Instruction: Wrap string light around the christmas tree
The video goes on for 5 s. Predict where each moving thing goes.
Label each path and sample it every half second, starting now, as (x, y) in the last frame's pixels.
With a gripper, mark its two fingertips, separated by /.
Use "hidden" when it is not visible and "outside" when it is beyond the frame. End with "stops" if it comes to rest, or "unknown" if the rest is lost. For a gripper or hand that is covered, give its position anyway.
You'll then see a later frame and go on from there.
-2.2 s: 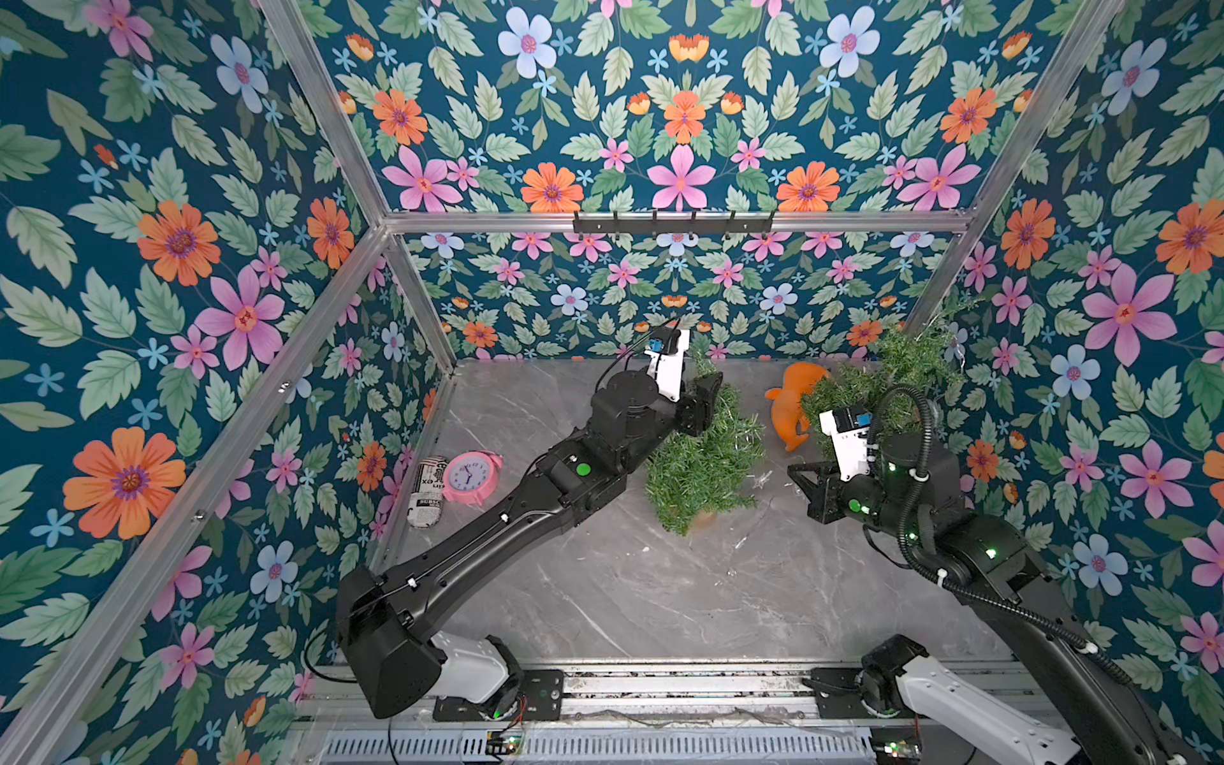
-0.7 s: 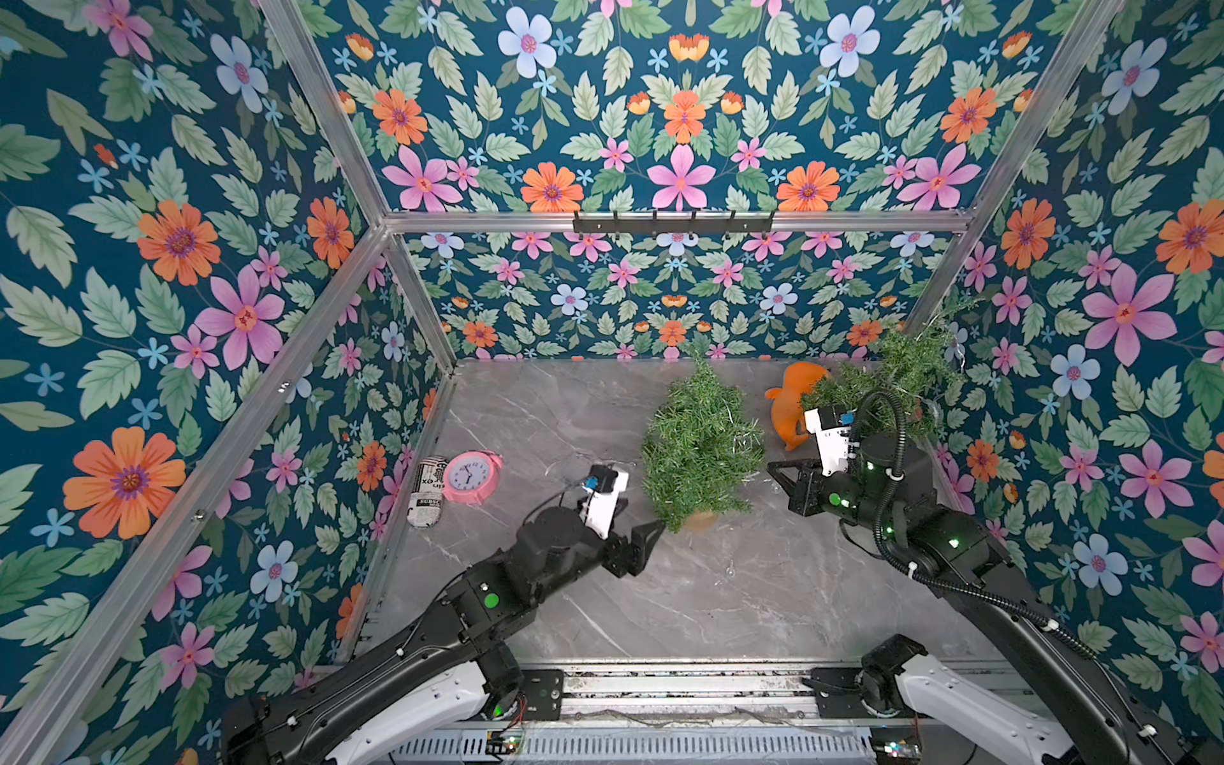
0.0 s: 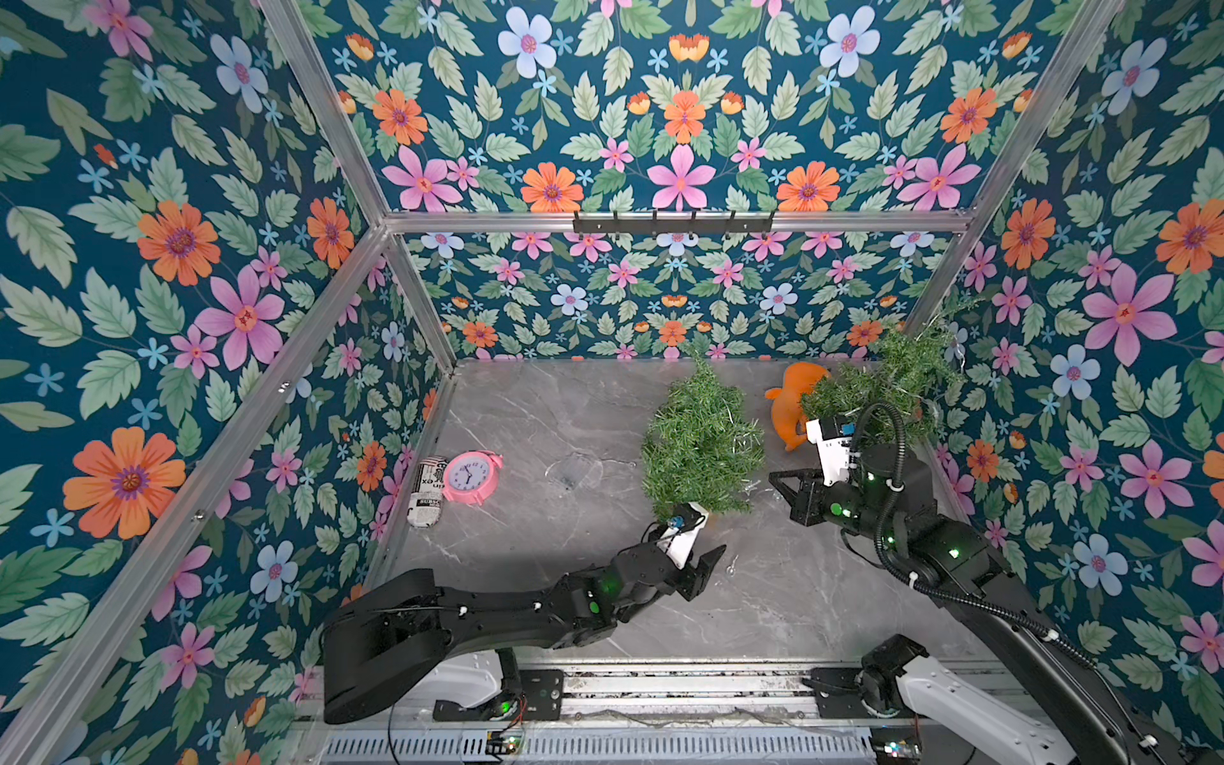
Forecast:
robot's left gripper: (698, 526)/(723, 547) (712, 526)/(731, 544) (718, 526)/(720, 528) (711, 528)/(713, 530) (714, 521)/(716, 524) (723, 509)/(725, 512) (723, 505)/(726, 508) (726, 503)/(728, 506) (716, 482)/(719, 485) (752, 470)/(755, 473) (753, 484)/(756, 487)
robot's right gripper: (770, 477)/(770, 477) (770, 478)/(771, 478) (770, 479)/(771, 479) (779, 484)/(805, 481) (777, 510)/(797, 501) (726, 560)/(735, 546) (717, 544)/(725, 531) (712, 536)/(720, 524) (711, 541)/(712, 540) (717, 523)/(717, 522) (761, 537)/(763, 535)

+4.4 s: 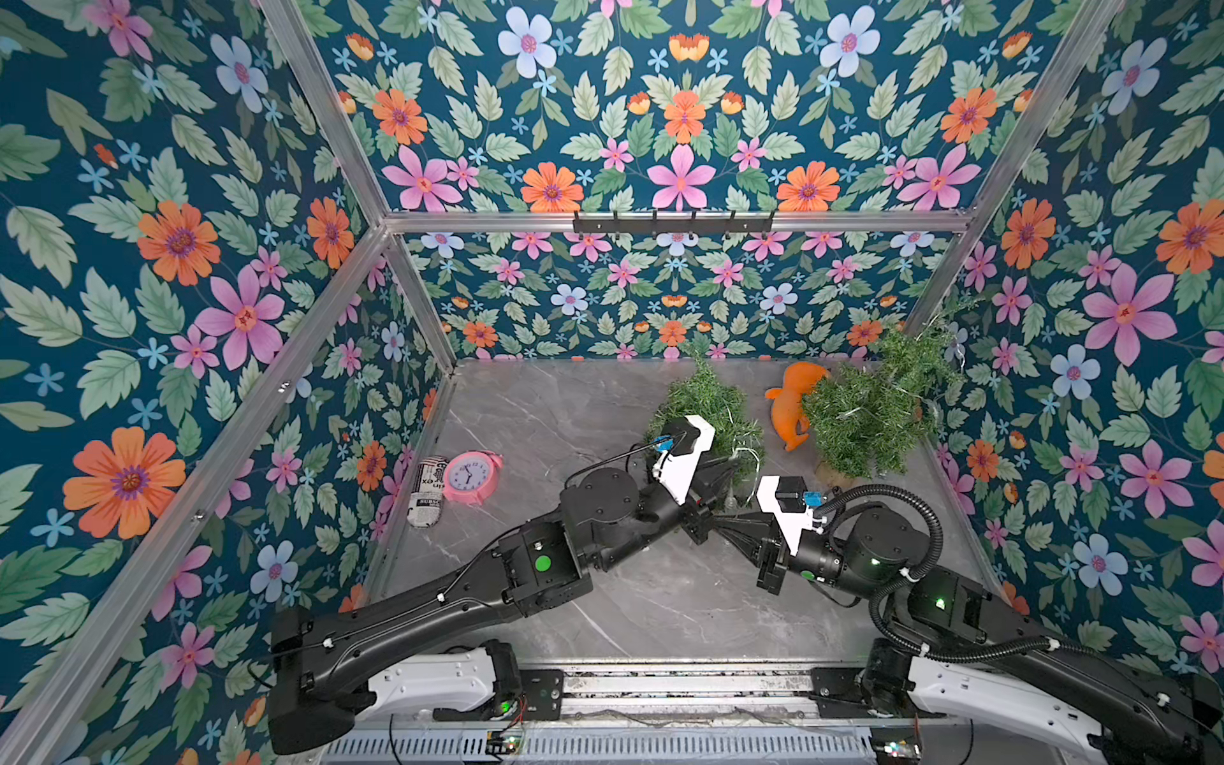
robot's left gripper: (737, 461)/(740, 464) (753, 488)/(755, 491) (743, 473)/(746, 475) (690, 477)/(693, 478) (645, 450)/(648, 451) (600, 435)/(604, 435) (615, 397)/(618, 397) (634, 388)/(637, 388) (637, 382)/(640, 382) (645, 384)/(649, 384) (643, 384)/(658, 385)
robot's right gripper: (710, 524)/(710, 522) (756, 532)/(757, 531) (758, 542)/(759, 540) (710, 545)/(711, 543) (674, 473)/(676, 471) (636, 384)/(637, 382) (649, 333)/(650, 332) (674, 313)/(675, 312) (683, 310)/(684, 309) (682, 311)/(683, 311) (682, 333)/(682, 332)

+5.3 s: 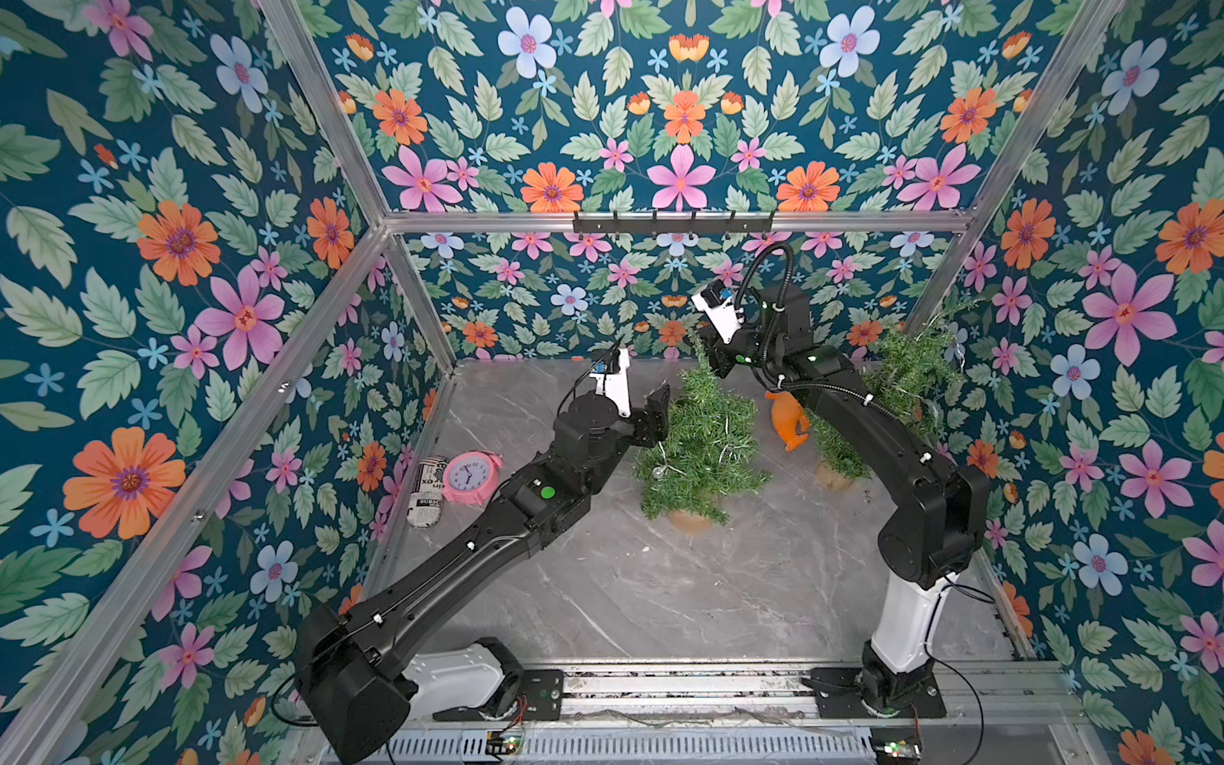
robot's left gripper: (626, 385)/(667, 388) (609, 394)/(653, 397) (603, 399)/(647, 400) (602, 402)/(646, 402) (593, 401)/(638, 400) (554, 404)/(600, 393) (529, 470)/(565, 447) (543, 481)/(574, 473) (565, 462)/(594, 469) stops
robot's right gripper: (685, 337)/(686, 336) (708, 338)/(709, 338) (731, 356)/(732, 356) (745, 374)/(746, 373) (732, 422)/(740, 412) (747, 456)/(770, 427) (776, 498)/(804, 464) (783, 510)/(812, 475) stops

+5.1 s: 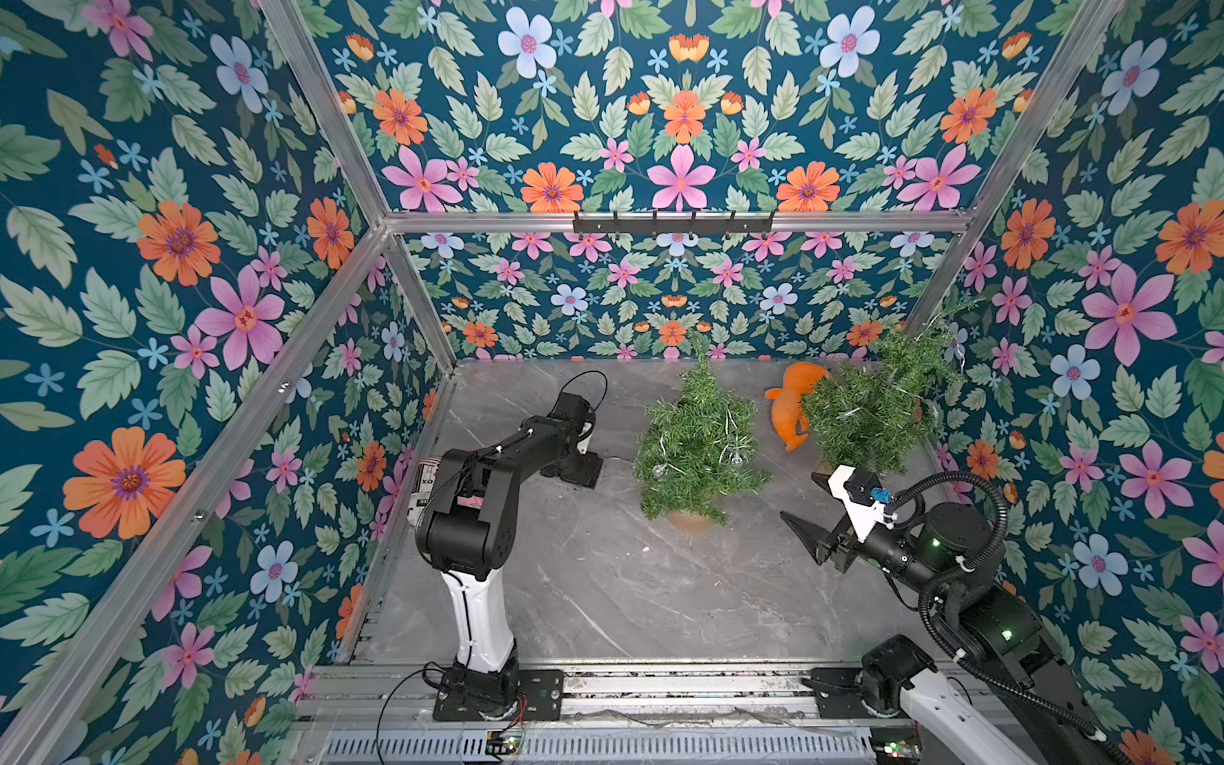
string light with clear battery box: (572, 474) (586, 476) (607, 485) (614, 476) (560, 442) (504, 407) (614, 425) (689, 453) (707, 469) (720, 465) (718, 444)
robot's left gripper: (563, 472)/(593, 480) (585, 474)/(603, 480) (609, 511)/(629, 521) (624, 496)/(643, 507) (554, 455)/(581, 457) (484, 414)/(518, 411) (615, 426)/(634, 444) (689, 447)/(707, 474) (704, 453)/(722, 483) (701, 448)/(720, 479) (694, 428)/(719, 468)
robot's right gripper: (780, 513)/(808, 478) (779, 513)/(807, 478) (785, 507)/(814, 471) (787, 499)/(817, 463) (783, 489)/(811, 455) (779, 472)/(807, 437) (772, 449)/(791, 420) (733, 443)/(745, 432) (713, 450)/(728, 443) (701, 454)/(706, 451) (698, 437)/(702, 433)

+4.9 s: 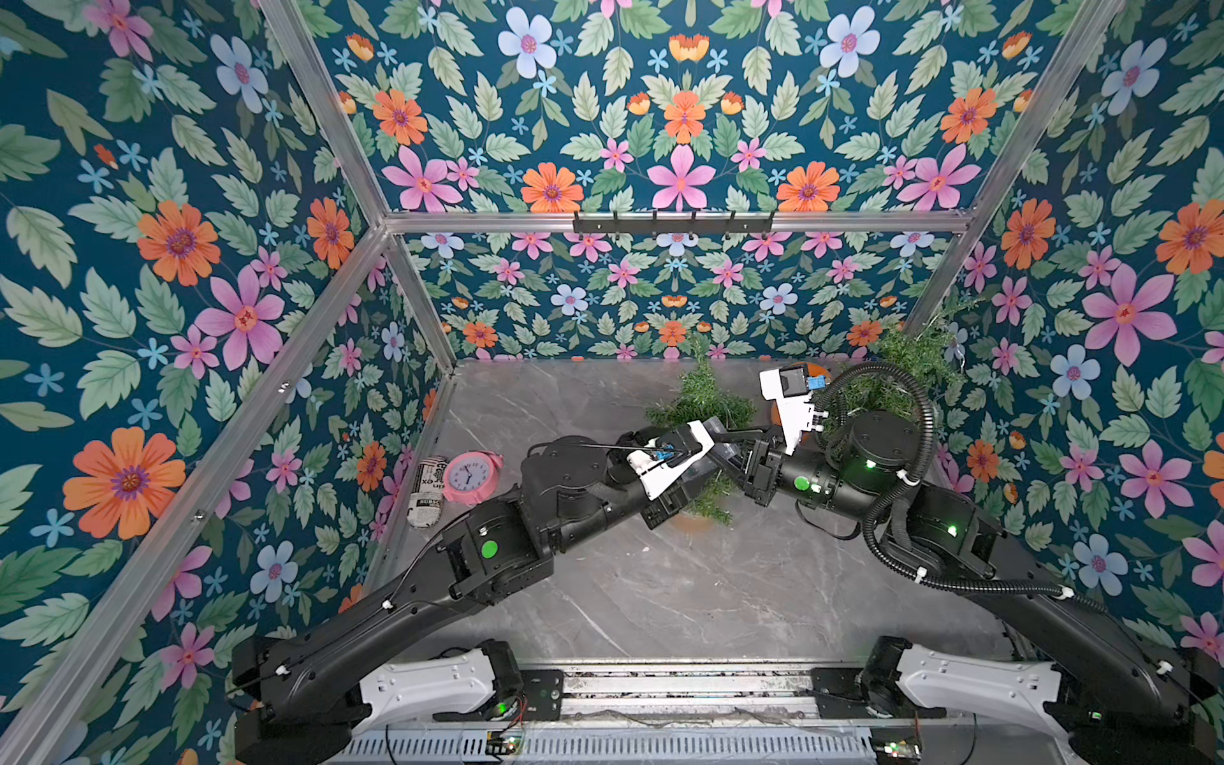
string light with clear battery box: (713, 442) (737, 453) (761, 469) (782, 440) (786, 402) (759, 378) (733, 366) (722, 363) (715, 367) hidden hidden
robot's left gripper: (696, 433)/(716, 466) (677, 421)/(720, 489) (647, 412)/(699, 470) (629, 396)/(685, 433) (595, 376)/(651, 391) (583, 358)/(631, 362) (589, 355)/(635, 357) (593, 363)/(637, 365) (595, 369)/(639, 373) (585, 374)/(630, 376) (558, 376)/(612, 376)
robot's right gripper: (698, 440)/(703, 436) (734, 435)/(737, 427) (757, 464)/(762, 458) (785, 429)/(794, 426) (791, 393)/(800, 392) (761, 363)/(768, 363) (726, 353)/(731, 353) (706, 353)/(710, 353) (696, 360)/(705, 361) (692, 348)/(720, 350) (717, 323)/(754, 320)

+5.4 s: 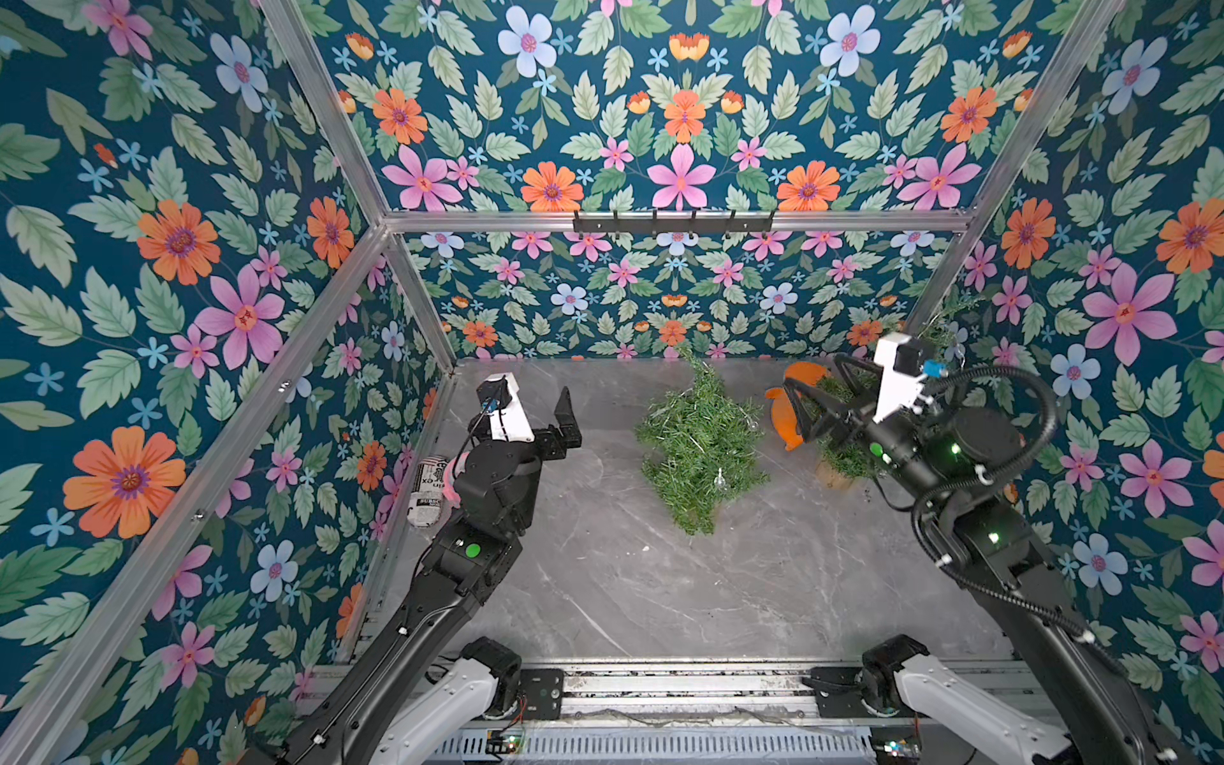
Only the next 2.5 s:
robot's left gripper: (508, 397)/(567, 392) (488, 464)/(543, 451) (463, 485)/(514, 471) (469, 482)/(518, 472) (481, 466)/(529, 459) unknown
robot's right gripper: (787, 380)/(833, 358) (784, 482)/(831, 465) (798, 490)/(848, 486) (812, 482)/(860, 483) (818, 460)/(865, 464) unknown

